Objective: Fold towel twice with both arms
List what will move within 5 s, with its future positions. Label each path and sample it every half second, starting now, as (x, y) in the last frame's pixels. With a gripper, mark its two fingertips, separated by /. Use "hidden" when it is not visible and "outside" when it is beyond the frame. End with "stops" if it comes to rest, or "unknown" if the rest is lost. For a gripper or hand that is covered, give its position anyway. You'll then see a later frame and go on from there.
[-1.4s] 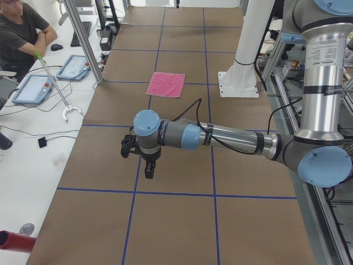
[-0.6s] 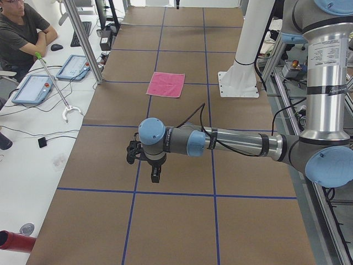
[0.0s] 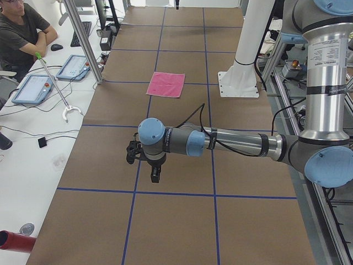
robot's left gripper: (157, 178)/(160, 159) (156, 179)/(159, 159) (155, 176)/(158, 157) (152, 168)/(155, 150) (154, 164)/(156, 146) (155, 162)/(156, 145) stops
robot's right gripper: (178, 11)/(178, 7) (178, 12)/(178, 8) (177, 18)/(176, 14) (176, 27)/(176, 24) (174, 43)/(177, 40) (177, 59)/(183, 57) (180, 70)/(187, 67) (180, 74)/(187, 72) (181, 75)/(187, 74) stops

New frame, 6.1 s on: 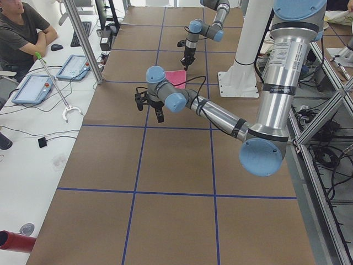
robot's left gripper: (159, 123)/(156, 109) (176, 102)/(170, 91) (186, 95)/(180, 87) (187, 95)/(182, 88) (186, 94)/(182, 89) (185, 94)/(182, 90) (186, 94)/(183, 91) (186, 93)/(185, 91) (187, 93)/(185, 91) (186, 91)/(186, 91) (188, 88)/(188, 88)

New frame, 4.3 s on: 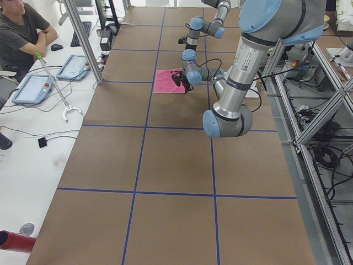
robot's left gripper: (186, 92)/(186, 92) (187, 89)/(187, 89) (190, 86)/(190, 86) (191, 85)/(191, 85) (184, 84)/(184, 84) (175, 84)/(175, 83) (171, 86)/(171, 86) (167, 87)/(167, 87) (166, 87)/(166, 87) stops
robot's right gripper: (186, 68)/(186, 68) (188, 68)/(188, 68) (191, 66)/(191, 66) (193, 65)/(193, 65) (190, 66)/(190, 66) (182, 67)/(182, 67) (176, 67)/(176, 67) (172, 68)/(172, 68) stops

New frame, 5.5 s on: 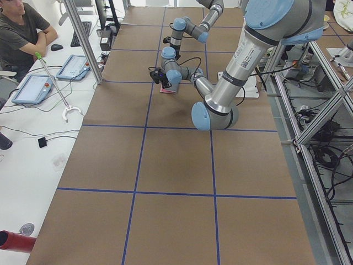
pink and grey towel: (170, 81) (169, 82) (169, 82) (169, 82) (169, 82) (169, 82) (169, 82) (169, 82) (169, 82) (172, 82) (178, 81)
robot's left gripper: (163, 88)/(163, 88) (162, 88)/(162, 88) (162, 90)/(159, 86) (160, 88)/(156, 82) (160, 87)/(155, 81) (160, 87)/(155, 81) (160, 88)/(155, 81) (160, 88)/(155, 82) (160, 88)/(155, 82) (160, 85)/(155, 79) (163, 82)/(158, 76)
robot's right gripper: (171, 68)/(171, 68) (170, 69)/(170, 69) (165, 69)/(171, 67) (166, 67)/(176, 65) (172, 69)/(182, 69) (175, 71)/(184, 71) (176, 73)/(182, 72) (178, 73)/(181, 73) (179, 73)/(179, 73) (180, 70)/(180, 70) (189, 69)/(189, 69)

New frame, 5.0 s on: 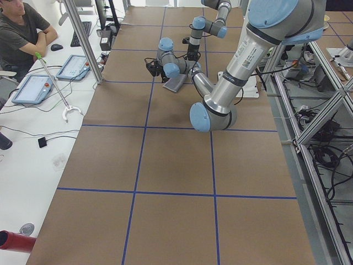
pink and grey towel: (178, 81) (180, 81) (183, 81) stops
robot's left gripper: (163, 82)/(158, 76) (167, 81)/(162, 75) (170, 82)/(165, 75) (172, 76)/(168, 69) (175, 78)/(171, 71) (177, 85)/(172, 79) (181, 89)/(177, 84) (181, 90)/(177, 86) (179, 92)/(176, 88) stops
robot's right gripper: (189, 69)/(189, 69) (198, 70)/(199, 70) (192, 68)/(201, 67) (184, 62)/(194, 62) (179, 59)/(189, 58) (172, 58)/(181, 56) (169, 56)/(178, 53) stops

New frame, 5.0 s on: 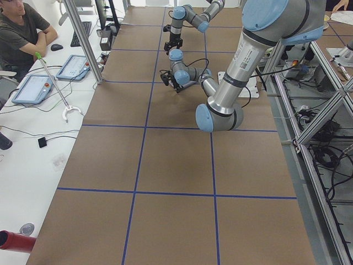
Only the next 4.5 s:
robot's left gripper: (178, 93)/(175, 88) (178, 92)/(176, 88) (178, 92)/(176, 88) (178, 92)/(176, 89) (179, 92)/(176, 89) (179, 92)/(177, 89) (179, 92)/(178, 89) (179, 90)/(179, 90) (173, 87)/(173, 87) (163, 82)/(163, 82)

